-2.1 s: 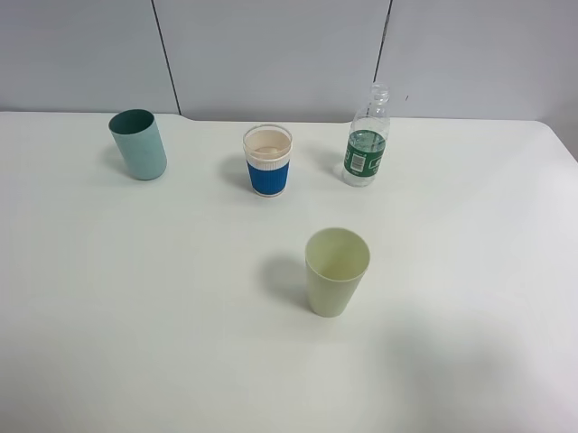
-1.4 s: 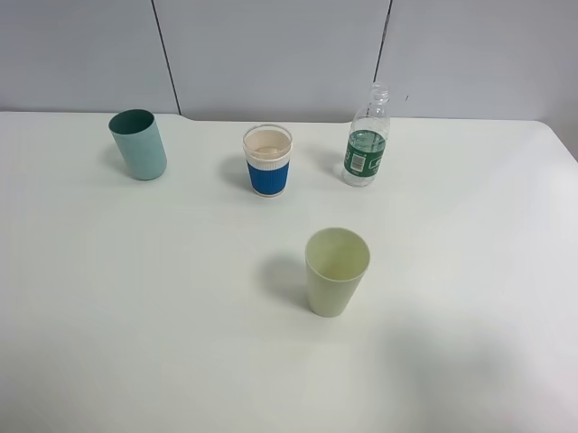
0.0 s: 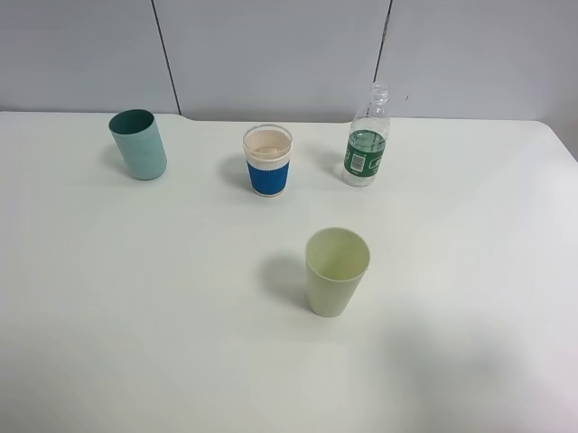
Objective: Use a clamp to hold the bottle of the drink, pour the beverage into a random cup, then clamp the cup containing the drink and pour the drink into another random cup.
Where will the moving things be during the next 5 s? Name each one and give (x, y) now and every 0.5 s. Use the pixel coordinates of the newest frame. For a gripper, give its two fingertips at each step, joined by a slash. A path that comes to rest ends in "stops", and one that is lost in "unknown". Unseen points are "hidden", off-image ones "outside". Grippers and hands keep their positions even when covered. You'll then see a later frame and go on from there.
black robot gripper: outside outside outside outside outside outside outside (86, 253)/(82, 249) (144, 242)/(140, 238) (173, 233)/(169, 229) (198, 224)/(188, 216)

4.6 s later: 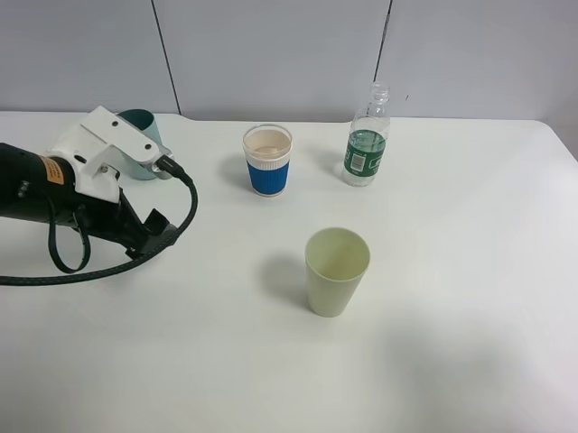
black robot gripper: (179, 232)/(175, 227) (203, 223)/(191, 213) (227, 213)/(206, 198) (251, 204)/(222, 184) (263, 197)/(226, 172) (275, 189)/(232, 160) (288, 178)/(244, 151) (297, 170)/(252, 145) (299, 170)/(255, 145) (298, 169)/(257, 147) (293, 169)/(256, 150)

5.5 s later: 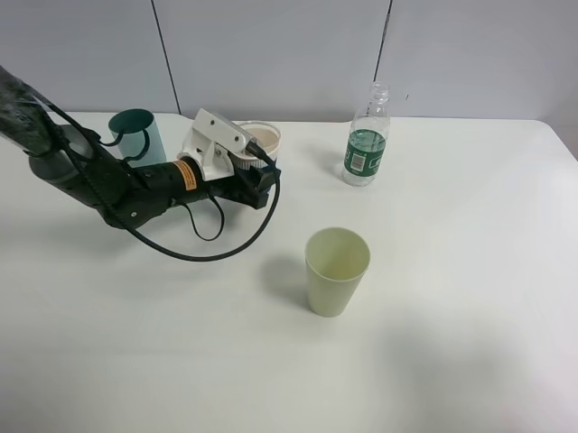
cup with blue sleeve: (256, 160) (214, 137) (202, 140) (217, 152) (243, 171) (265, 172) (286, 189) (288, 191) (287, 187) (288, 184) (291, 178)
black robot gripper: (281, 171)/(241, 152) (242, 150)/(195, 132) (230, 157)/(181, 137) (240, 176)/(190, 144) (257, 198)/(209, 151) (267, 204)/(227, 142) (277, 219)/(254, 156) (276, 221)/(263, 158) (272, 217)/(267, 153) (269, 211)/(271, 149) (269, 206)/(278, 147)

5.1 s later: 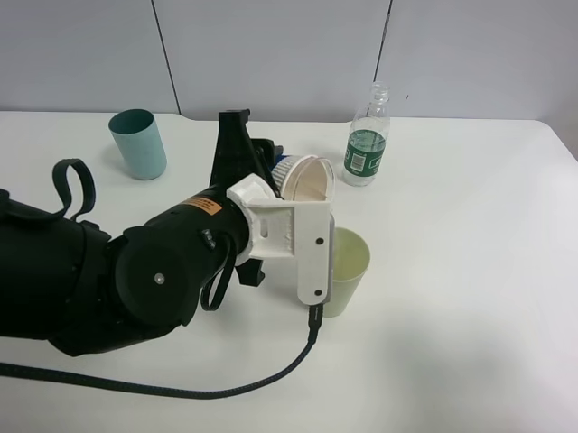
cup with blue sleeve: (292, 177) (300, 172) (308, 170) (314, 161) (317, 150) (318, 140) (314, 157) (277, 160) (223, 131) (184, 113) (204, 143)
black robot gripper: (269, 205)/(279, 146) (270, 195)/(294, 139) (273, 189)/(306, 136) (278, 175)/(319, 122) (283, 160)/(331, 110) (286, 147)/(343, 102) (282, 167)/(327, 117) (263, 183)/(259, 126) (240, 160)/(191, 114) (219, 130)/(163, 109) (235, 159)/(186, 138)

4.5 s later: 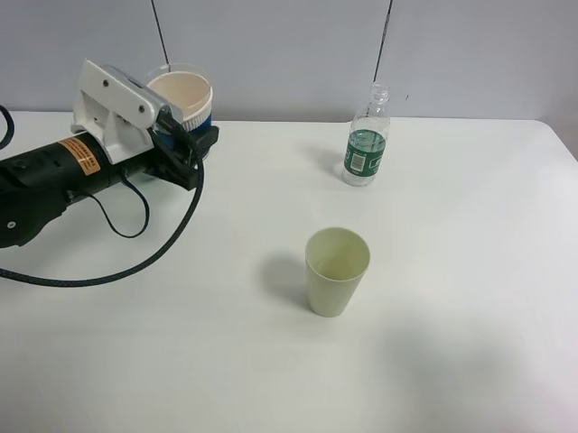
cup with blue sleeve: (183, 112) (203, 142) (223, 171) (233, 187) (235, 191) (231, 191) (228, 197) (219, 201) stops
black robot gripper: (219, 129)/(163, 108) (235, 158)/(185, 137) (251, 188)/(207, 165) (259, 204)/(216, 180) (260, 208)/(218, 184) (264, 211)/(210, 169) (250, 216)/(203, 169) (215, 209)/(165, 166) (156, 148)/(120, 135) outside outside

